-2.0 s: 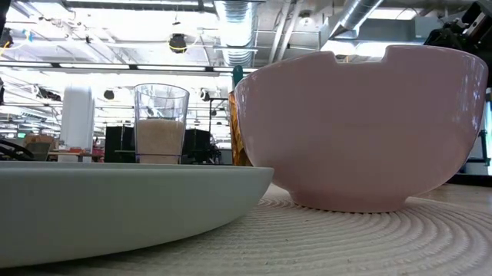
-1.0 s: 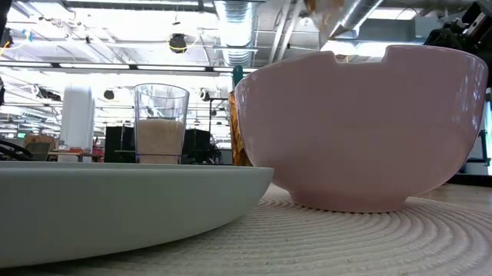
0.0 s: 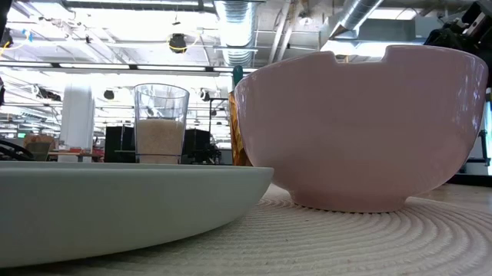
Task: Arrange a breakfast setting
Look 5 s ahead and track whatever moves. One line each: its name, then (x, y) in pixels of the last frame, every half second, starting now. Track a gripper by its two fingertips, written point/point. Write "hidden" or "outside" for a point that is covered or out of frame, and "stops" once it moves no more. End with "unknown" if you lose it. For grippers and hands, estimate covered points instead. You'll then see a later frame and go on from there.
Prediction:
blue cereal box: (315, 8) (327, 8) (327, 11) (336, 10) (342, 9) (342, 9) (349, 6) (378, 5) (209, 13) (169, 12) (161, 4)

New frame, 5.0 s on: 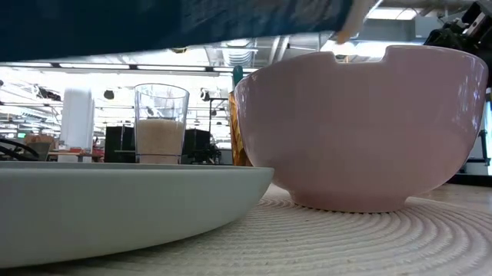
blue cereal box: (161, 4) (85, 8) (140, 7) (196, 6) (199, 5) (175, 5) (194, 3) (204, 5) (204, 5) (203, 5) (195, 5)

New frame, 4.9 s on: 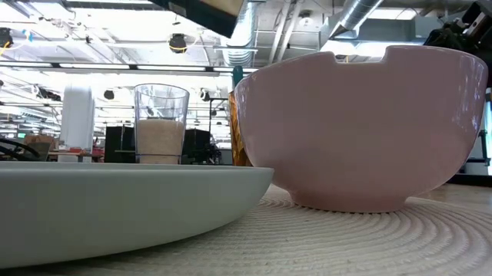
blue cereal box: (203, 5) (163, 5) (145, 17) (137, 44) (128, 79) (124, 90) (123, 93) (123, 98) stops
robot's left gripper: outside outside outside (126, 17)/(126, 17) (118, 64)/(118, 64) (116, 69)/(116, 69) (114, 77)/(114, 77) (113, 81)/(114, 81) (105, 85)/(124, 79) (100, 82)/(120, 75) (92, 84)/(110, 73)

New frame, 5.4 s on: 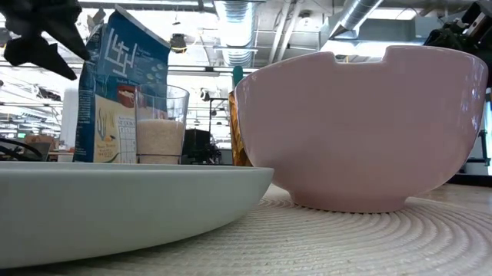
robot's left gripper: (78, 79)/(91, 62) (48, 79)/(56, 58) (67, 31)/outside outside outside outside outside outside outside stops
robot's right gripper: (391, 69)/(383, 85) (391, 68)/(383, 85) (391, 68)/(383, 85) (391, 69)/(383, 85) (387, 72)/(380, 88) (384, 71)/(380, 90) (382, 73)/(378, 91) (376, 80)/(375, 98) (381, 37)/(376, 55) outside (322, 34)/(330, 42)

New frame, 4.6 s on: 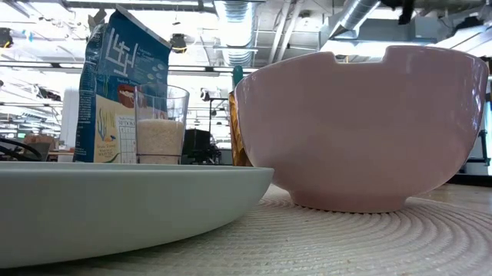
robot's right gripper: outside/(358, 0) (319, 43)/(327, 51) (316, 79)/(327, 84) (323, 105)/(335, 107) (325, 119)/(336, 120) (324, 123)/(334, 123) (331, 125)/(335, 125) (334, 105)/(338, 106) (344, 77)/(348, 78) (329, 17)/(332, 21) outside

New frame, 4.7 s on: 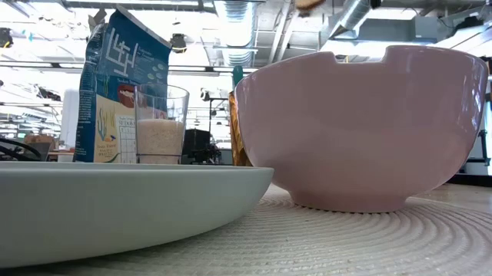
golden brown pastry: (309, 3) hidden hidden hidden hidden hidden hidden hidden hidden hidden (45, 29)

